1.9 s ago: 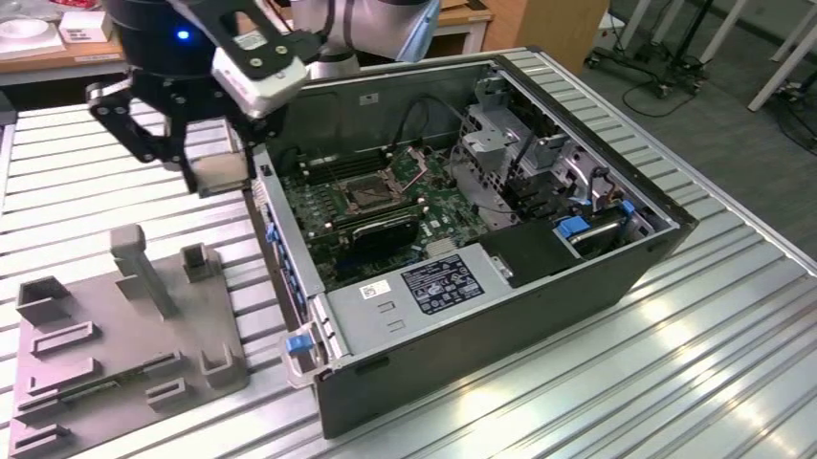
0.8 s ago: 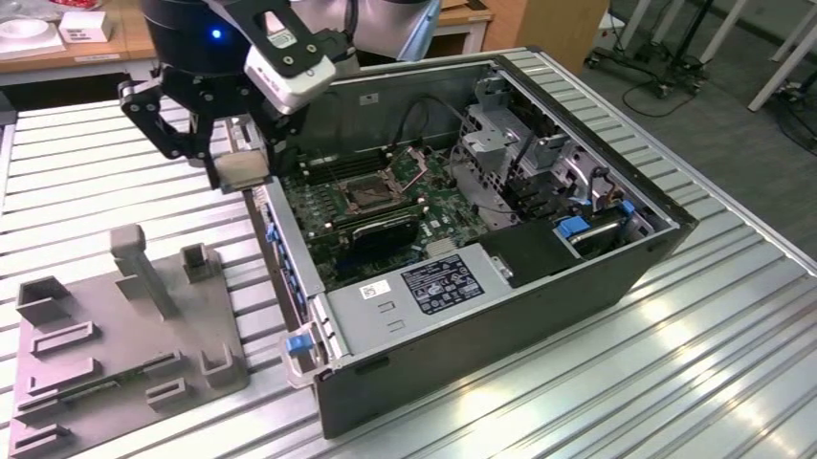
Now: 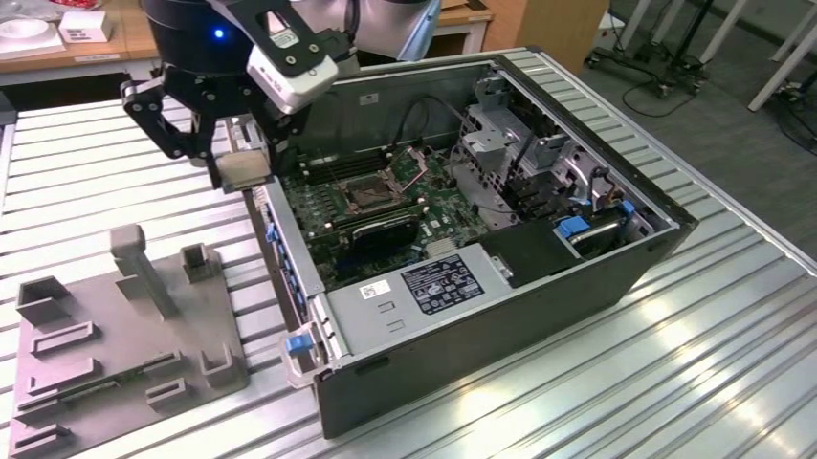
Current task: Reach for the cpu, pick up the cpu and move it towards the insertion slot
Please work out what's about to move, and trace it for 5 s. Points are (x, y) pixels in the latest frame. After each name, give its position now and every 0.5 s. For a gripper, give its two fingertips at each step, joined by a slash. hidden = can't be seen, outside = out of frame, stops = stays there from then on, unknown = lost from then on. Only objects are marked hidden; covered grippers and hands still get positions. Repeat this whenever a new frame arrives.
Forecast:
silver square CPU: (244, 170) (257, 166) (269, 163) (282, 160) (295, 157) (306, 156) (318, 154) stops
gripper: (271, 170)/(223, 181) (272, 170)/(224, 181) (277, 169)/(230, 179) (300, 164)/(254, 175) (319, 160)/(275, 170) (336, 157)/(293, 167) (337, 157)/(295, 166) (338, 157)/(295, 166) (339, 156)/(296, 166) stops

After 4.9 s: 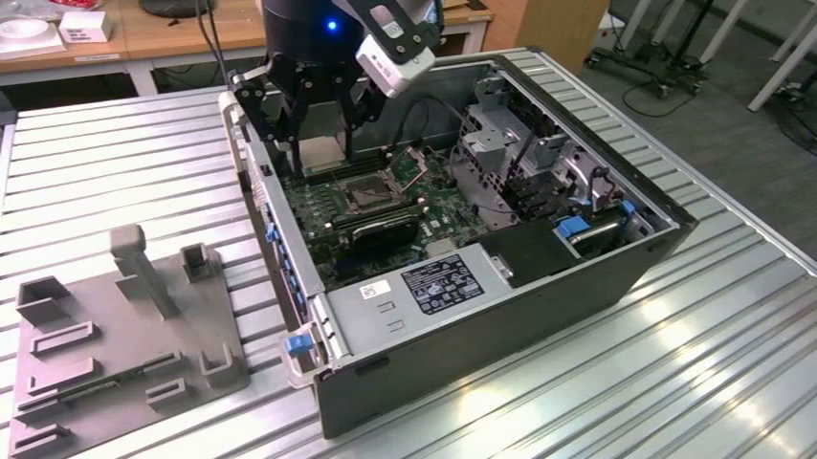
silver square CPU: (322, 153) (327, 151) (326, 145) (322, 136) (324, 129) (336, 125) (350, 121) (364, 118) (371, 116) (377, 114) (382, 113)
gripper: (343, 156)/(300, 165) (348, 154)/(306, 164) (347, 151)/(305, 160) (341, 141)/(301, 149) (340, 132)/(301, 140) (351, 128)/(313, 135) (365, 124)/(329, 132) (378, 122)/(343, 129) (394, 118)/(361, 124) (403, 115)/(370, 122) (411, 113)/(379, 119)

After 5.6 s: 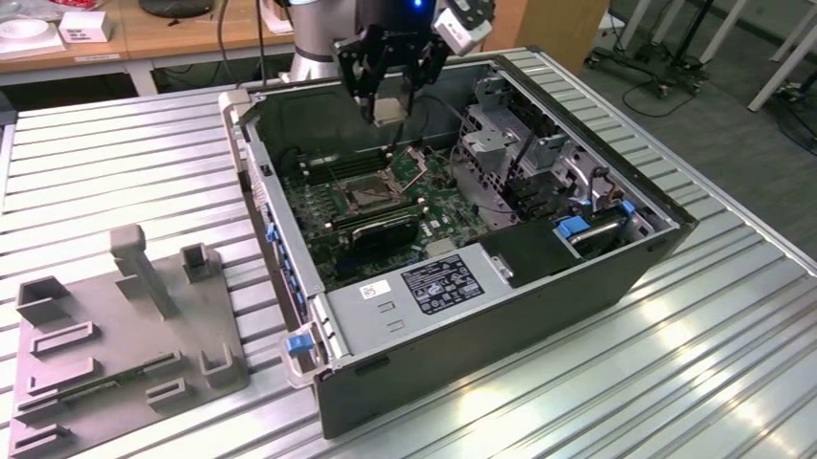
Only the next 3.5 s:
silver square CPU: (389, 111) (387, 110) (383, 108) (380, 103) (379, 101) stops
gripper: (402, 114)/(370, 121) (400, 114)/(368, 120) (398, 111)/(366, 117) (393, 106)/(362, 111) stops

